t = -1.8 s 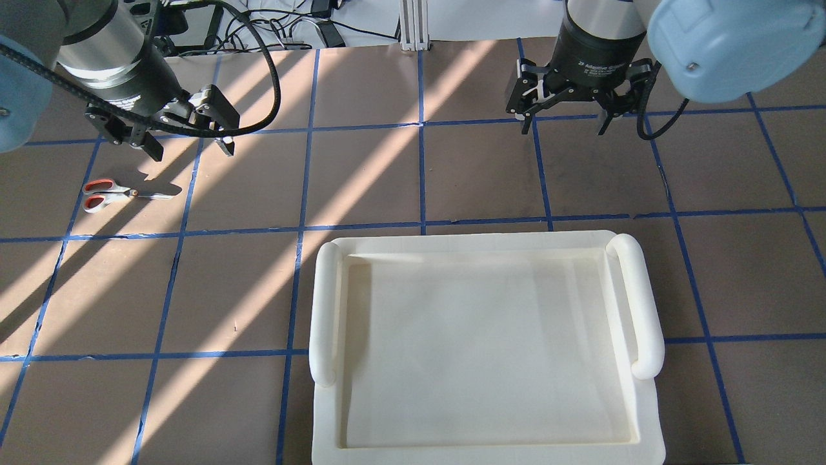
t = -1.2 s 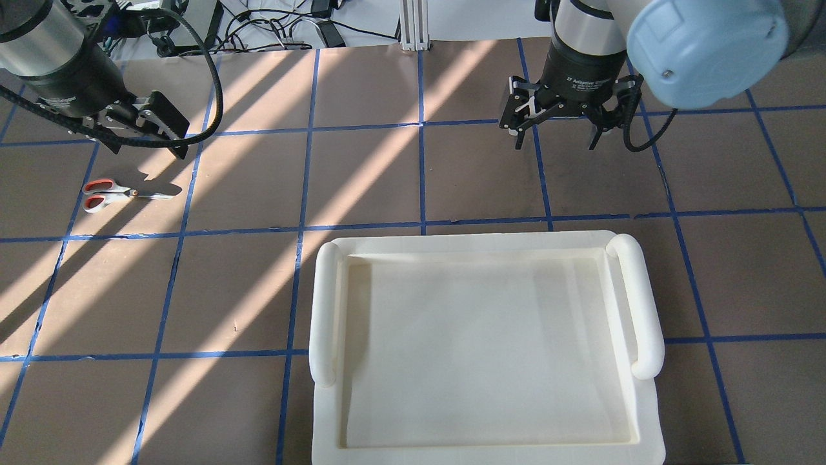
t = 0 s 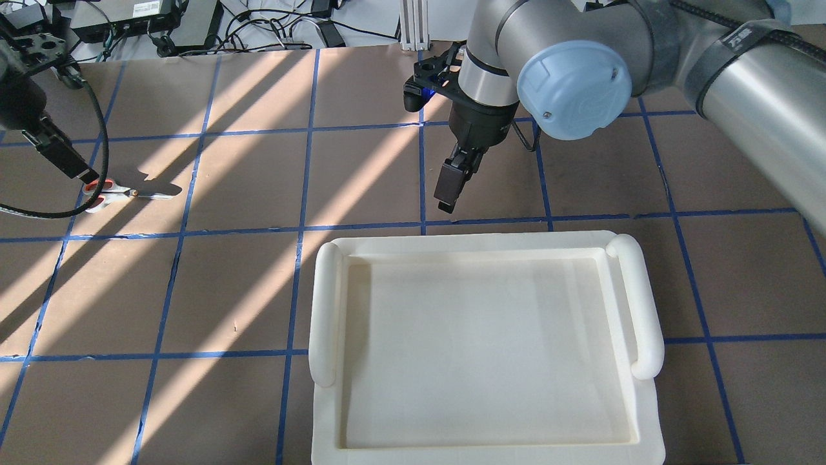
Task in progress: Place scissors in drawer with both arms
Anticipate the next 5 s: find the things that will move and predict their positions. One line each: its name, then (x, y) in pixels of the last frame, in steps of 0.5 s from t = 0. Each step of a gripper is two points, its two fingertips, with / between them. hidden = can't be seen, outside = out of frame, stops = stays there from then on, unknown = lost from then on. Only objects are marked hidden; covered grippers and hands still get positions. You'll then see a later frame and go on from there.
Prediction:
red-handled scissors: (126, 194) (126, 194) (126, 194) (126, 194) (126, 194) (126, 194) (126, 194) (128, 191) (137, 172) (146, 154) (157, 136)
wooden drawer with white handle: hidden hidden hidden hidden hidden hidden hidden (458, 282) (456, 266) (454, 250) (453, 235)
robot's left gripper: (67, 144)/(95, 177) (77, 145)/(85, 184) (94, 154)/(89, 194) (107, 164)/(101, 202) (119, 173)/(113, 209) (127, 176)/(121, 211) (129, 181)/(124, 209) (128, 186)/(126, 201) (129, 172)/(126, 187) (138, 145)/(135, 161) (164, 128)/(162, 145)
robot's right gripper: (446, 207)/(471, 171) (454, 219)/(453, 180) (453, 235)/(446, 197) (457, 238)/(449, 201) (457, 237)/(449, 200) (456, 244)/(449, 208) (455, 245)/(448, 211) (451, 229)/(445, 198) (444, 204)/(438, 173) (443, 192)/(437, 162) (444, 180)/(438, 149)

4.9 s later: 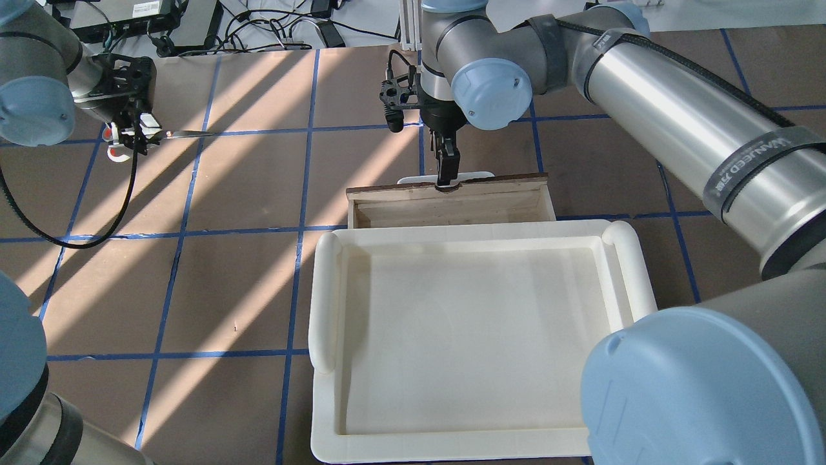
red-handled scissors: (154, 137) (187, 127) (215, 125) (245, 126) (274, 133) (340, 157) (380, 184) (412, 212) (421, 226) stops
wooden drawer with white handle: (453, 236) (455, 228) (456, 224) stops
robot's left gripper: (160, 130)/(159, 146) (195, 119)/(195, 136) (225, 117)/(225, 134) (255, 117)/(256, 136) (281, 125)/(281, 143) (347, 148)/(348, 167) (389, 180)/(391, 199) (415, 207)/(418, 227) (422, 221)/(423, 240) (424, 223)/(425, 242) (424, 211)/(425, 239)
robot's right gripper: (444, 182)/(438, 150) (448, 173)/(442, 140) (448, 168)/(441, 136) (447, 159)/(440, 124) (458, 133)/(458, 89) (484, 136)/(510, 92) (509, 166)/(564, 137) (515, 167)/(579, 153) (526, 163)/(596, 157) stops

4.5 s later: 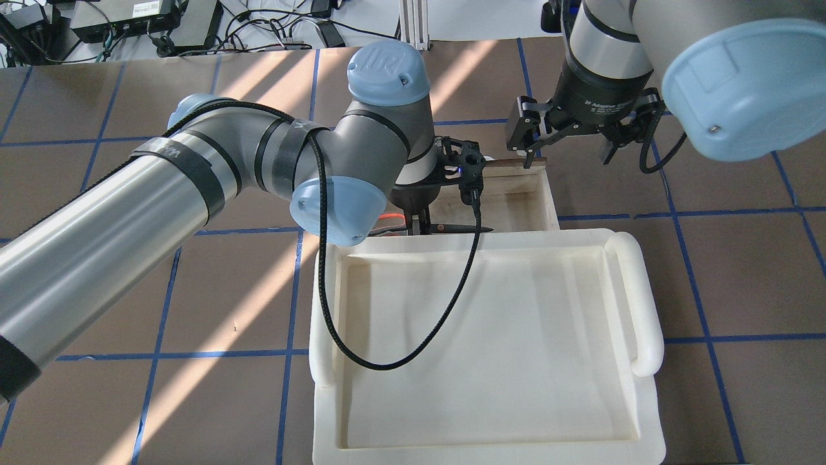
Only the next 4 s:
robot's left gripper: (424, 223)/(425, 242) (424, 209)/(425, 240) (414, 185)/(421, 230) (360, 140)/(387, 181) (272, 121)/(326, 149) (179, 119)/(243, 128) (164, 139)/(228, 140) (166, 149)/(230, 147) (163, 150)/(227, 149)
robot's right gripper: (529, 162)/(600, 158) (529, 162)/(599, 158) (528, 161)/(598, 158) (527, 160)/(598, 156) (527, 160)/(597, 156) (527, 159)/(597, 156) (525, 154)/(596, 151) (532, 149)/(603, 147) (555, 141)/(626, 142)

